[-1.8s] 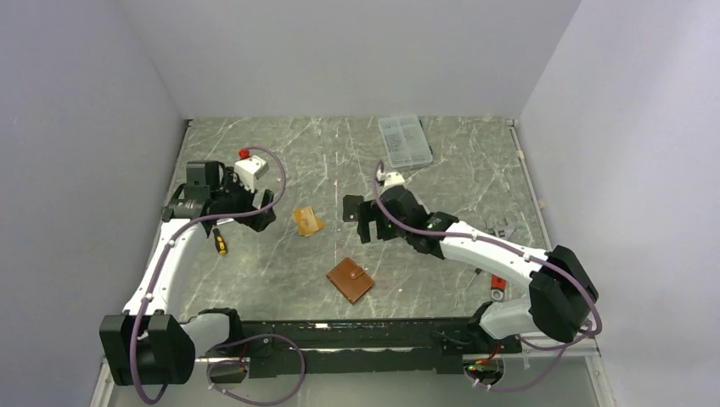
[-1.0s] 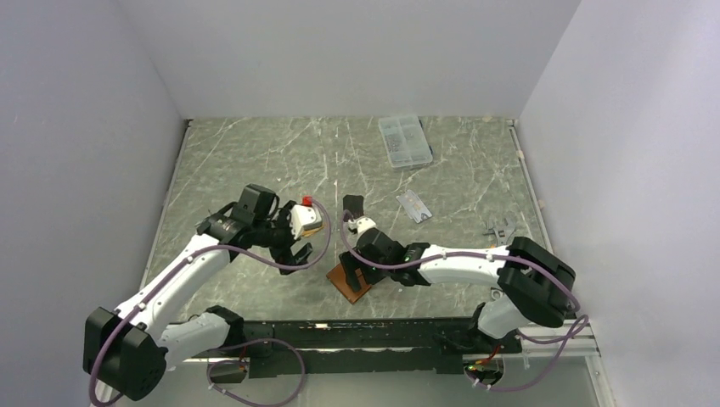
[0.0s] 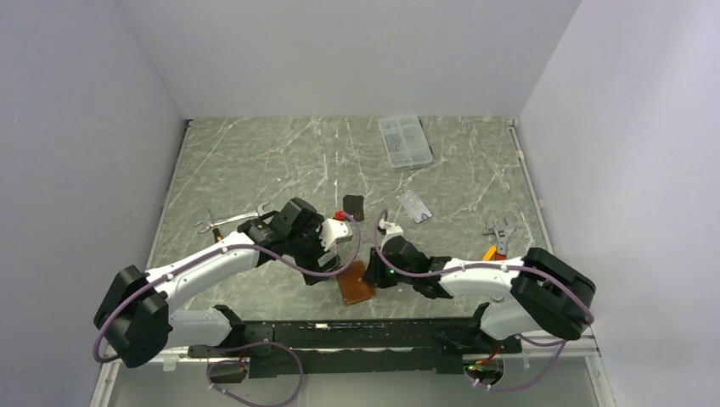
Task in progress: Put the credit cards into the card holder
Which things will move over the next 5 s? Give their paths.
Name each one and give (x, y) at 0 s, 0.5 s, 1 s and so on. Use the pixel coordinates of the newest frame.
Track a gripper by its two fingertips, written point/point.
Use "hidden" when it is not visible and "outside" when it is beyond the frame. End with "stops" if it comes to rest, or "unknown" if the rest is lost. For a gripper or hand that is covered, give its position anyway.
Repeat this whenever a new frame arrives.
brown leather card holder: (356, 283) (366, 273) stops
robot's left gripper: (318, 249)/(329, 277) (326, 251)/(339, 275) (337, 239)/(348, 264) (328, 228)/(341, 254) (297, 208)/(315, 230) (274, 195)/(291, 215) (274, 189)/(289, 212) (284, 194)/(294, 219) (288, 195)/(297, 219) stops
robot's right gripper: (364, 277)/(369, 276) (377, 267)/(380, 268) (379, 259)/(381, 259) (385, 267)/(400, 271) (378, 239)/(395, 242) (331, 208)/(344, 209) (314, 206)/(323, 208) (312, 209)/(319, 211) stops

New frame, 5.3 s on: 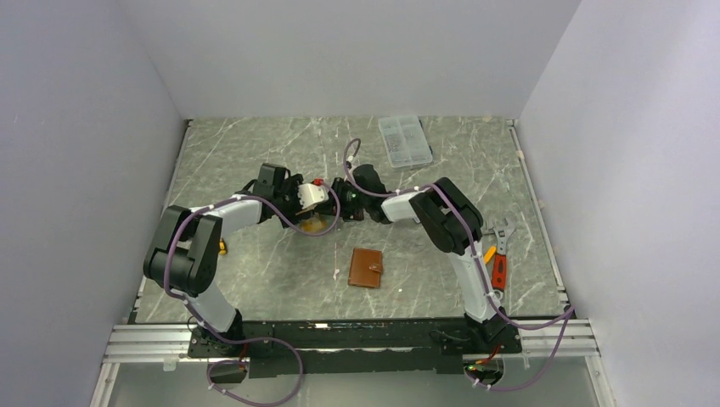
orange credit card: (309, 221) (309, 221) (309, 221) (309, 221) (309, 221) (312, 220) (313, 215) (311, 209) (310, 208) stops
robot's left gripper: (294, 194)/(301, 217) (292, 194)/(299, 216) (293, 194)/(300, 215) (294, 195)/(301, 216) (295, 197)/(300, 217) (280, 168)/(294, 192) (295, 203)/(309, 217) (303, 208)/(311, 218) (304, 213)/(306, 216) (300, 211)/(301, 212) (293, 208)/(294, 209)

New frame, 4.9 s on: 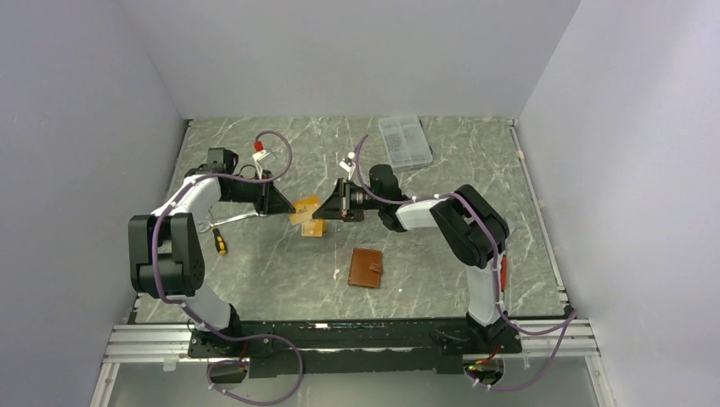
brown leather card holder: (366, 268) (366, 268) (366, 268) (368, 268) (376, 268) (376, 268) (378, 268) (385, 270) (390, 270) stops
orange credit card: (313, 220) (319, 223) (334, 232) (354, 252) (368, 265) (376, 267) (387, 269) (398, 266) (404, 261) (405, 265) (406, 269)
robot's left gripper: (294, 208)/(294, 209) (290, 196)/(290, 196) (305, 210)/(305, 210) (302, 217)/(302, 217) (290, 216)/(302, 219) (297, 201)/(310, 209) (306, 206)/(317, 216) (310, 208)/(321, 219) (338, 233)/(345, 247) (343, 237)/(348, 254) (368, 252)/(373, 281)
robot's right gripper: (313, 216)/(314, 216) (316, 217)/(316, 217) (338, 224)/(338, 225) (356, 251)/(356, 251) (367, 257)/(367, 257) (379, 257)/(379, 257) (389, 257)/(389, 257) (401, 252)/(402, 252) (407, 249)/(407, 249) (411, 256)/(411, 256) (401, 262)/(401, 262)

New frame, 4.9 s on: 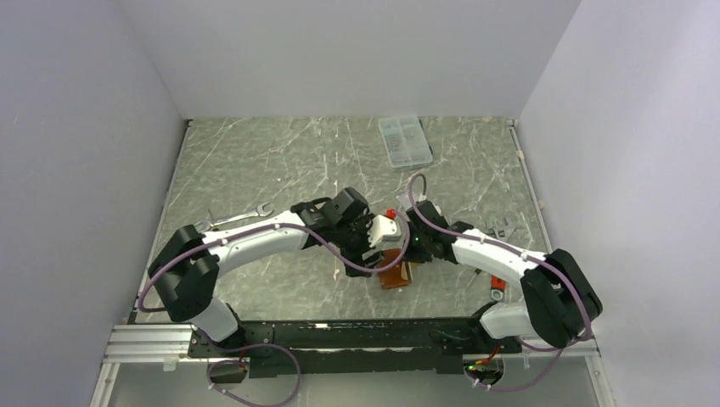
brown leather card holder: (393, 269) (385, 273) (377, 277) hidden hidden hidden hidden hidden hidden (387, 262) hidden
orange credit card: (406, 269) (403, 275) (399, 282) (401, 282) (403, 281) (402, 281) (402, 281) (403, 281) (403, 281) hidden (403, 280)
robot's left gripper: (367, 251)/(371, 276) (375, 254)/(379, 285) (385, 264)/(385, 296) (382, 260)/(380, 293) (372, 243)/(375, 272) (374, 243)/(379, 276) (381, 249)/(386, 281) (382, 248)/(388, 280) (385, 261)/(386, 293) (375, 258)/(376, 281) (375, 245)/(377, 265)
robot's right gripper: (402, 261)/(402, 261) (407, 265)/(407, 265) (411, 268)/(411, 269) stops

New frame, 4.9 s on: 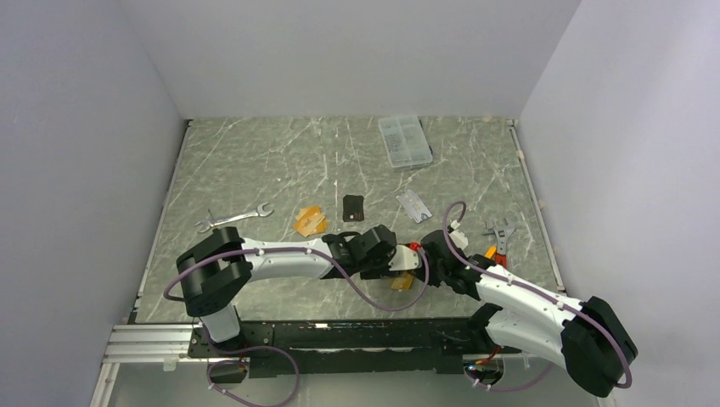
brown leather card holder: hidden (389, 257) (388, 256) (381, 249) (376, 258) (371, 262) (368, 259) (370, 263) (371, 264) (364, 258) (353, 249)
orange credit card: (403, 280) (403, 279) (404, 278) (409, 274) (407, 260) (401, 256) (391, 270) (382, 276) (374, 272) (369, 267) (365, 263)
robot's left gripper: (375, 245)/(378, 265) (377, 233)/(381, 249) (385, 237)/(386, 240) (368, 244)/(368, 244) (365, 252)/(365, 252) (365, 252)/(365, 252) (361, 251)/(361, 251) (360, 251)/(361, 252) (359, 253)/(364, 258) (357, 245)/(364, 252) (353, 240)/(361, 249)
robot's right gripper: (413, 272)/(413, 273) (413, 272)/(413, 272) (413, 271)/(413, 271) (416, 269)/(417, 269) (421, 254)/(421, 254) (403, 252)/(403, 252) (394, 263)/(394, 264) (383, 266)/(383, 266) (371, 259)/(372, 259) (368, 258)/(369, 259) (364, 251)/(364, 251)

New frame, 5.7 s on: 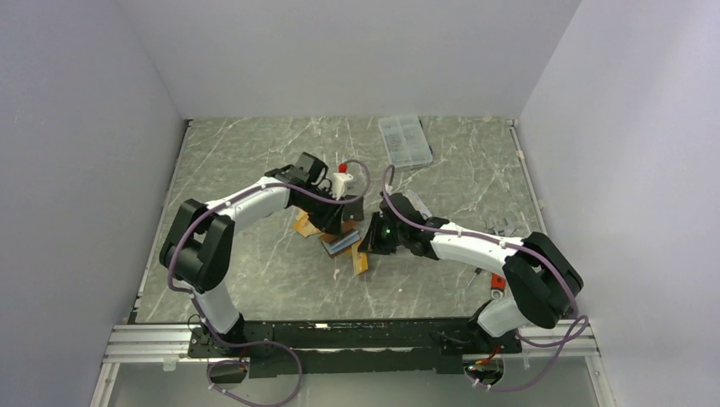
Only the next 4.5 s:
brown leather card holder: (340, 237) (336, 232) (347, 241) (354, 252) (356, 254) (353, 249) (353, 246) (354, 247) (356, 250) (359, 255)
orange credit card: (360, 259) (357, 256) (362, 259) (378, 267) (378, 269) (367, 264) (371, 267) (375, 268) (373, 265) (366, 259)
robot's left gripper: (338, 232)/(341, 235) (339, 227)/(339, 227) (347, 230)/(347, 230) (355, 247)/(355, 247) (352, 239)/(352, 239) (343, 233)/(343, 233) (339, 231)/(339, 231) (338, 231)/(338, 231) (339, 233)/(339, 233) (339, 237)/(344, 240)
robot's right gripper: (360, 249)/(360, 249) (357, 247)/(357, 247) (363, 247)/(363, 247) (386, 259)/(387, 259) (376, 249)/(377, 249) (366, 255)/(367, 255) (371, 259)/(371, 259) (374, 260)/(374, 260) (376, 260)/(377, 260) (363, 248)/(363, 248)

